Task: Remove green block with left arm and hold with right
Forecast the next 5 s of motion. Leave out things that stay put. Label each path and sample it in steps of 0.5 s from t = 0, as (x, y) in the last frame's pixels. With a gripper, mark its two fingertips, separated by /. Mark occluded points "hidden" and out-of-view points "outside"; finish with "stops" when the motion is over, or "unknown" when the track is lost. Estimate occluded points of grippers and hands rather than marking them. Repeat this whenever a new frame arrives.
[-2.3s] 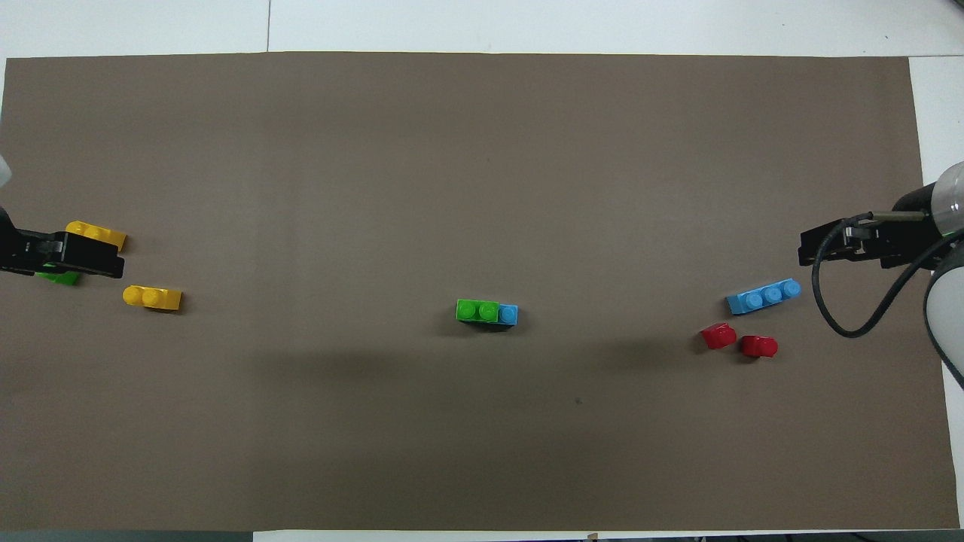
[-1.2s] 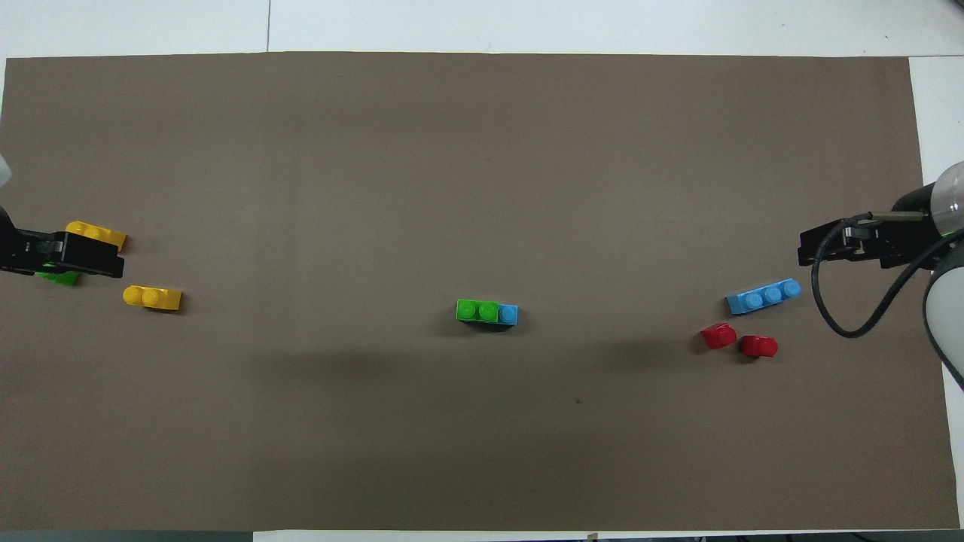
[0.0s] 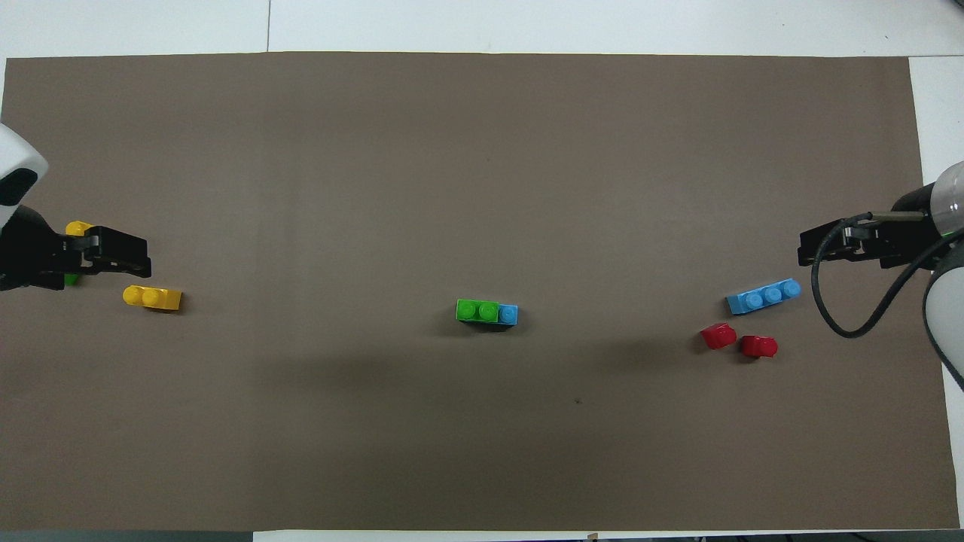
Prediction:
robot's left gripper: (157, 268)/(75, 282) (199, 267)/(123, 300) (227, 250)/(175, 311) (294, 259)/(268, 331) (341, 270)/(325, 342) (392, 265)/(387, 332) (416, 257)/(418, 319) (425, 249)/(430, 308) (449, 261)/(453, 317) (454, 274)/(458, 331) (463, 286)/(469, 342)
robot's right gripper: (881, 258)/(804, 256) (881, 258)/(804, 256) (849, 272)/(773, 261) (755, 306)/(689, 271) (711, 319)/(656, 274) (657, 333)/(626, 272) (632, 330)/(613, 267) (583, 326)/(576, 263) (565, 327)/(564, 266) (543, 332)/(546, 273) (539, 333)/(542, 275)

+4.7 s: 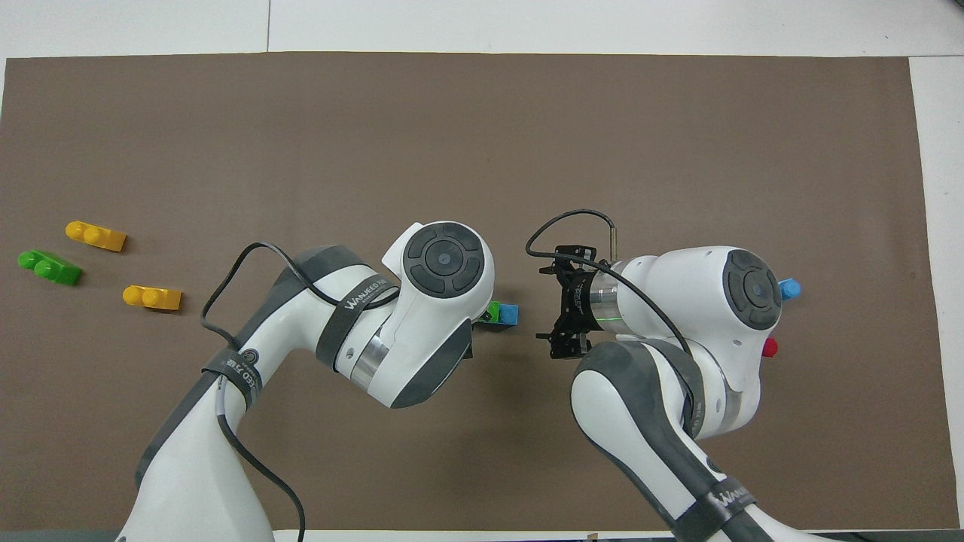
green block: (477, 312) hidden hidden hidden hidden hidden hidden hidden hidden hidden (390, 266)
robot's left gripper: (461, 281)/(465, 338) (464, 285)/(470, 341) (465, 284)/(472, 339) (466, 284)/(473, 339) (466, 284)/(473, 338) (468, 285)/(475, 340) (469, 286)/(475, 341) (469, 292)/(474, 335) (469, 297)/(471, 318) (453, 287)/(456, 309) (380, 255)/(383, 277)
robot's right gripper: (540, 333)/(542, 274) (532, 333)/(537, 275) (525, 332)/(531, 276) (523, 334)/(528, 279) (512, 337)/(517, 284) (508, 334)/(513, 289) (505, 321)/(508, 301) stops

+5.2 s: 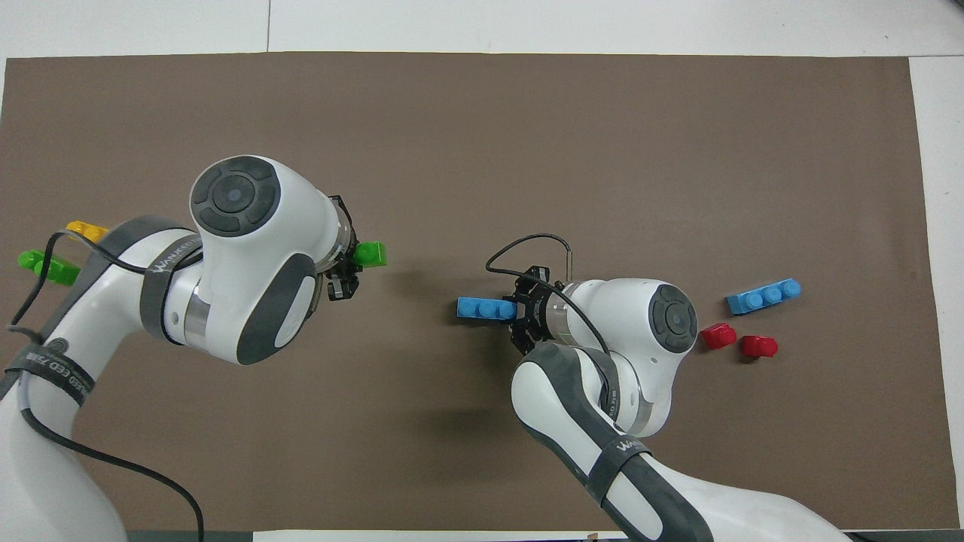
green block: (361, 254) (286, 241) (214, 231) (189, 230) (184, 230) (182, 227) stops
blue block: (488, 309) (559, 272) (641, 244) (696, 244) (715, 248) stops
robot's left gripper: (349, 242)/(351, 264) (270, 224)/(268, 246) (205, 216)/(199, 237) (175, 214)/(166, 234) (186, 213)/(177, 231) (178, 210)/(170, 228) (174, 204)/(163, 230) (174, 189)/(153, 237) (170, 185)/(137, 231) (175, 198)/(122, 232) (163, 219)/(94, 237)
robot's right gripper: (505, 319)/(507, 300) (548, 285)/(549, 265) (666, 250)/(663, 228) (721, 252)/(718, 232) (730, 256)/(727, 237) (730, 257)/(727, 238) (726, 263)/(723, 239) (733, 271)/(724, 221) (764, 261)/(747, 206) (803, 253)/(761, 199) (867, 248)/(797, 225)

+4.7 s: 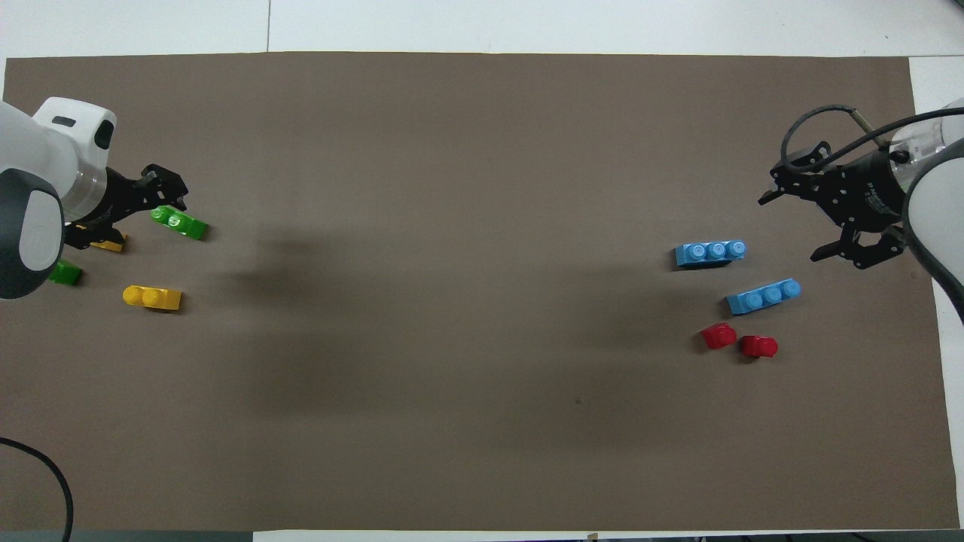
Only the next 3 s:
robot's left gripper: (176, 205)/(117, 234) (154, 229)/(81, 240) (128, 258)/(48, 266) (134, 260)/(55, 269) stops
robot's right gripper: (820, 252)/(768, 203) (881, 246)/(808, 236) (884, 258)/(804, 261) (908, 254)/(825, 258) (915, 257)/(831, 253) (920, 256)/(836, 252) (926, 257)/(842, 251)

